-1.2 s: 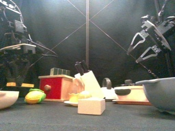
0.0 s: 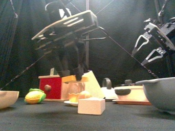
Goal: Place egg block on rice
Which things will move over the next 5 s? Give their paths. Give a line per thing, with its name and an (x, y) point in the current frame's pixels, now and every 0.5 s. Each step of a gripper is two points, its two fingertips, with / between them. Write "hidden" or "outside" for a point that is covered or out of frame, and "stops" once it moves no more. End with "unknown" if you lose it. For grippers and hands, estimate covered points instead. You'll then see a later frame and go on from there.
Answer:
yellow egg block: (75, 79) (86, 83) (88, 87) (89, 90) (91, 93) (91, 93) (90, 94) (91, 96) stops
left gripper: (79, 81)/(67, 83) (93, 86)/(78, 87) (95, 89)/(79, 91) (96, 92)/(80, 93) (98, 95)/(82, 96) (99, 95)/(82, 97) (100, 95)/(81, 96) (100, 90)/(85, 91) (96, 83)/(91, 84) (93, 85)/(89, 85) (92, 86)/(88, 86)

